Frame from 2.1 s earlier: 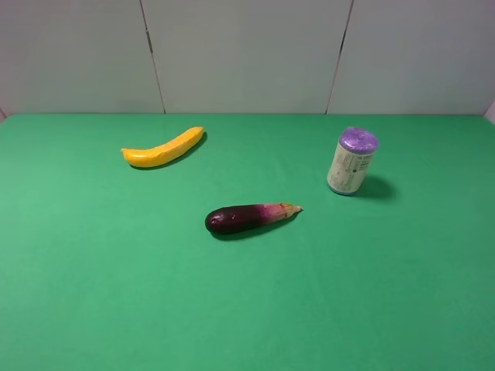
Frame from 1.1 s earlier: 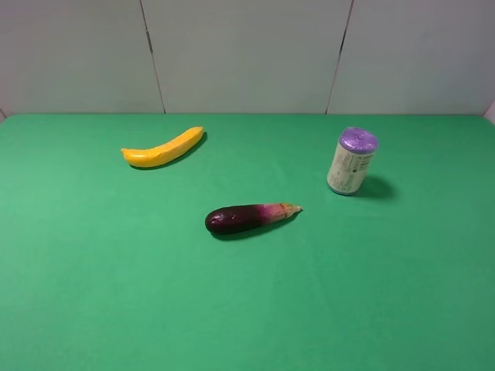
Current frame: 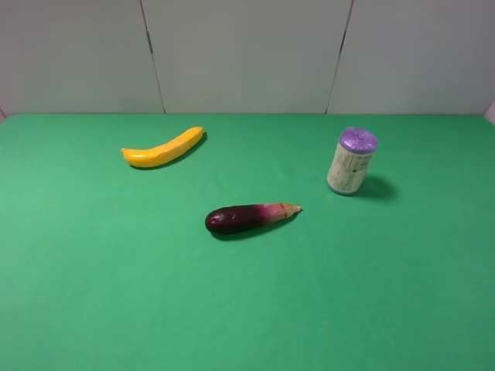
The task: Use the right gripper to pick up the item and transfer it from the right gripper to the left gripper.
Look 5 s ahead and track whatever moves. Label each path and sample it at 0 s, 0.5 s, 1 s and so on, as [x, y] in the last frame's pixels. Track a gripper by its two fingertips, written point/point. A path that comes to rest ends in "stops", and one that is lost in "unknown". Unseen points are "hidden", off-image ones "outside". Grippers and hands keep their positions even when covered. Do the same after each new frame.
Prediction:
right gripper: outside outside outside [407, 109]/[483, 95] [362, 119]/[427, 107] [344, 126]/[402, 113] [335, 133]/[389, 118] [335, 134]/[387, 121] [329, 153]/[379, 145] [329, 163]/[373, 155] [333, 170]/[369, 163]

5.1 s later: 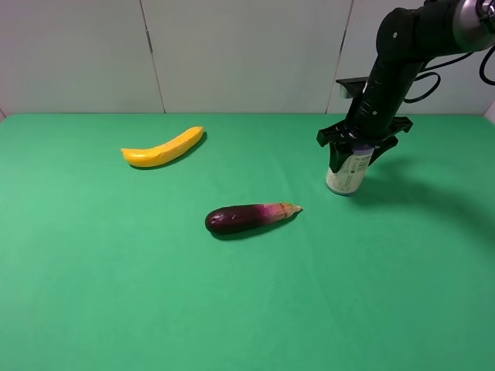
purple bag roll with white label: [350, 162] [362, 142] [377, 124] [385, 113] [369, 108] [341, 98] [320, 101] [291, 113] stops
left gripper: outside outside outside outside outside outside outside [84, 206]/[38, 153] [147, 203]/[106, 143] [209, 200]/[174, 134] [247, 190]/[211, 126]
right gripper: [334, 171]/[368, 164] [344, 147]/[381, 141] [354, 130]/[396, 126] [359, 119]/[403, 117] [347, 114]/[385, 111] [323, 105]/[355, 101] [305, 113]/[335, 106] [280, 133]/[308, 123] stops

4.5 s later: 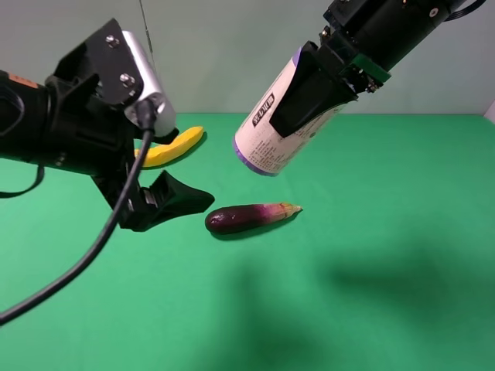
purple bag roll with white label: [288, 112] [288, 112] [288, 111] [288, 111] [288, 112] [288, 113] [288, 115] [288, 117] [288, 119] [277, 112] [249, 91]
left gripper: [212, 200]/[177, 134] [248, 189]/[212, 126] [284, 178]/[247, 119] [302, 168]/[268, 117] [298, 160]/[270, 122] [298, 162]/[270, 123] [297, 164]/[269, 125] [297, 167]/[269, 127] [296, 169]/[268, 130] [285, 162]/[257, 123] [260, 142]/[230, 104]
right gripper: [277, 131]/[306, 121] [276, 131]/[306, 121] [276, 130]/[306, 121] [275, 130]/[305, 120] [273, 128]/[306, 119] [268, 124]/[310, 118] [278, 123]/[319, 117] [290, 123]/[329, 116] [302, 122]/[339, 115] [313, 120]/[348, 111] [331, 114]/[366, 103]

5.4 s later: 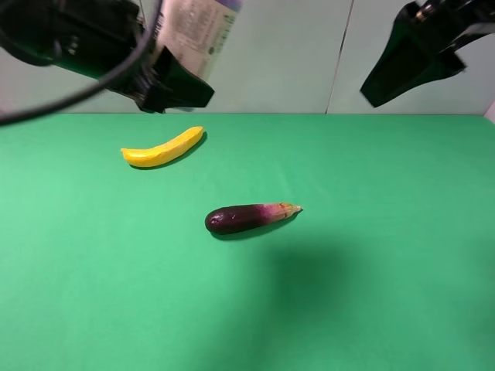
purple bag roll with white label: [191, 45] [120, 69] [82, 90] [74, 89] [55, 100] [49, 138] [47, 169] [58, 180] [80, 194] [94, 197] [100, 201]
left gripper: [211, 97]/[175, 64] [141, 124]/[101, 91] [103, 141]/[59, 107] [99, 140]/[50, 106] [84, 148]/[33, 116] [79, 175]/[25, 149] [77, 197]/[22, 177] [86, 204]/[34, 189] [105, 216]/[59, 203] [117, 217]/[74, 206] [124, 219]/[66, 205]
right gripper: [367, 100]/[401, 90] [436, 54]/[468, 49] [473, 161]/[493, 153] outside outside outside outside outside outside outside outside

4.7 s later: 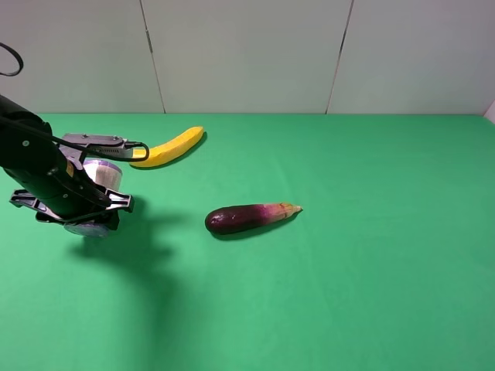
purple bag roll with white label: [94, 197] [104, 205] stops
left gripper: [118, 217]/[74, 206] [129, 220]/[59, 203] [129, 219]/[56, 201] [100, 194]/[20, 188] outside outside outside outside outside outside outside

